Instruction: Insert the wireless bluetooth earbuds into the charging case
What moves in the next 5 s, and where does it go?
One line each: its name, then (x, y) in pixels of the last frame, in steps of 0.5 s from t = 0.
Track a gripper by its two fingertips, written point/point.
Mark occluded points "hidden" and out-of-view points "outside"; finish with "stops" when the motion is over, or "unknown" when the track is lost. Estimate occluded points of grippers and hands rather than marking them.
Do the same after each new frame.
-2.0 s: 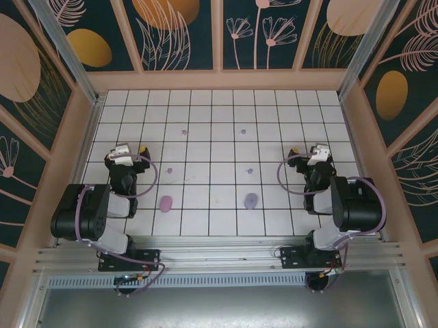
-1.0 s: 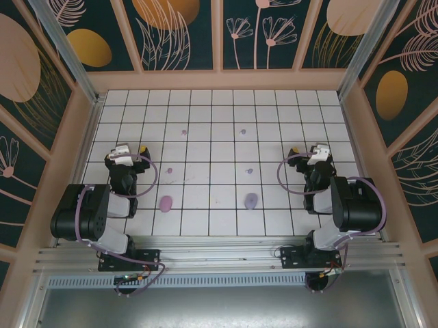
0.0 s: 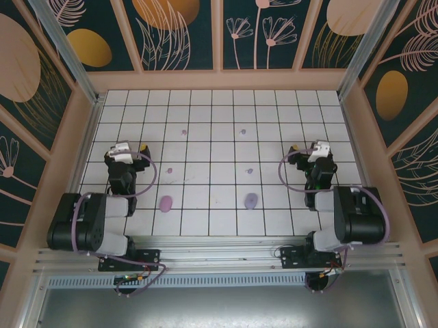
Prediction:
robot's left gripper: (117, 149)/(141, 145) (117, 130)/(137, 126) (160, 164)/(176, 165) (170, 170)/(184, 171) (172, 170)/(186, 172) (179, 166)/(191, 173) (191, 164)/(200, 176) (199, 161)/(204, 162) (205, 164)/(208, 164) (206, 168)/(211, 166) (208, 167)/(209, 166)
robot's right gripper: (296, 146)/(319, 149) (278, 138)/(295, 144) (246, 185)/(261, 189) (246, 197)/(261, 200) (245, 202)/(254, 203) (237, 193)/(246, 191) (224, 182)/(230, 176) (218, 178)/(222, 169) (214, 173)/(217, 165) (211, 174)/(215, 165) (209, 174)/(215, 162)

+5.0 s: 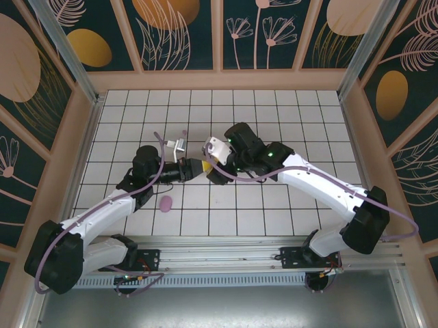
purple charging case: hidden (210, 148) (209, 143) (207, 138) (207, 137) (212, 142) (217, 145) (214, 150) (213, 151) stops
robot's left gripper: (208, 167)/(209, 166) (206, 149)/(206, 148) (205, 141)/(205, 140) (203, 137)/(203, 135) (203, 136)/(203, 135) (202, 139)/(206, 143) (196, 142)/(206, 163) (208, 148)/(213, 163) (211, 148)/(214, 161) (211, 148)/(214, 161) (211, 152)/(213, 159)
robot's right gripper: (209, 174)/(215, 162) (223, 146)/(232, 144) (216, 138)/(220, 141) (212, 134)/(214, 136) (210, 135)/(211, 137) (221, 136)/(222, 138) (223, 144)/(224, 146) (219, 149)/(220, 151) (218, 150)/(219, 151) stops

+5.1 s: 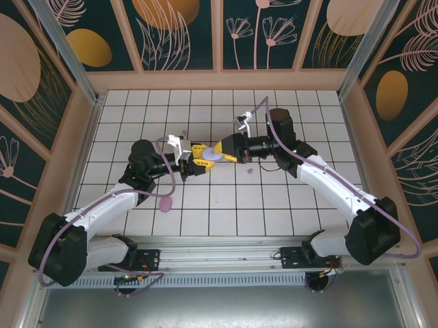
robot's left gripper: (212, 153)/(213, 160) (211, 155)/(212, 162) (210, 155)/(211, 162) (210, 154)/(211, 161) (210, 156)/(211, 163) (211, 161)/(211, 168) (212, 162)/(212, 169) (211, 162)/(211, 169) (211, 162)/(211, 169) (210, 161)/(211, 167) (209, 159)/(210, 165)
robot's right gripper: (215, 150)/(218, 154) (227, 143)/(236, 137) (216, 163)/(226, 152) (216, 163)/(226, 152) (221, 150)/(232, 143) (221, 161)/(229, 150) (216, 171)/(221, 156) (214, 169)/(220, 156) (218, 153)/(226, 142) (221, 154)/(229, 145) (235, 142)/(246, 138)

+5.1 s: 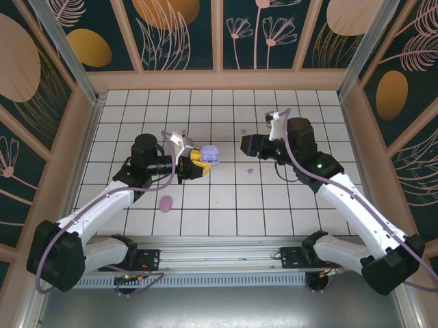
purple charging case: (209, 156) (208, 157) (206, 156) (205, 151) (207, 146) (207, 144) (208, 145) (208, 147) (209, 148) stops
robot's left gripper: (208, 159)/(210, 165) (205, 163)/(208, 168) (204, 160)/(207, 165) (203, 155)/(206, 160) (205, 151)/(208, 156) (206, 148)/(209, 153) (206, 149)/(210, 154) (206, 150)/(210, 155) (204, 158)/(207, 163) (207, 157)/(211, 161) (210, 155)/(213, 160)
robot's right gripper: (241, 141)/(252, 140) (254, 154)/(263, 159) (256, 161)/(262, 165) (253, 164)/(258, 167) (248, 141)/(253, 144) (244, 129)/(249, 132) (243, 130)/(249, 133) (243, 131)/(247, 132) (248, 139)/(251, 140) (255, 152)/(257, 152) (244, 165)/(247, 165)

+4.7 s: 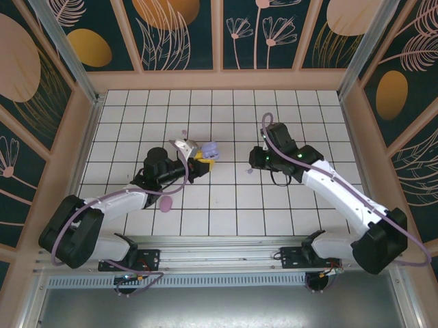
robot's right gripper: (253, 158)/(255, 159) (240, 162)/(243, 162) (217, 154)/(220, 153) (213, 156)/(216, 156) (210, 155)/(213, 155) (207, 159)/(215, 158) (209, 155)/(217, 154) (242, 144)/(251, 146) (255, 168)/(261, 172) (253, 172)/(258, 175) (249, 170)/(254, 173)

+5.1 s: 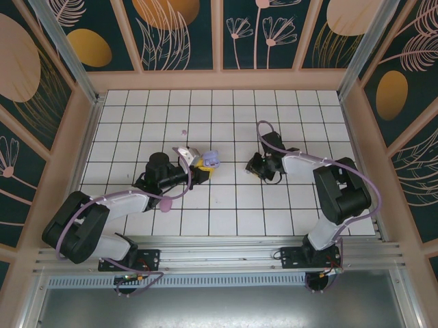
purple earbud: (250, 171) (250, 171) hidden hidden hidden hidden hidden hidden hidden (215, 164) (215, 164)
robot's right gripper: (249, 169)/(253, 172) (247, 169)/(252, 171) (247, 168)/(250, 169) (247, 161)/(251, 162) (239, 149)/(242, 149) (221, 160)/(223, 159) (217, 162)/(220, 160) (217, 164)/(220, 162) (215, 168)/(221, 163) (215, 161)/(220, 157) (226, 143)/(229, 142)

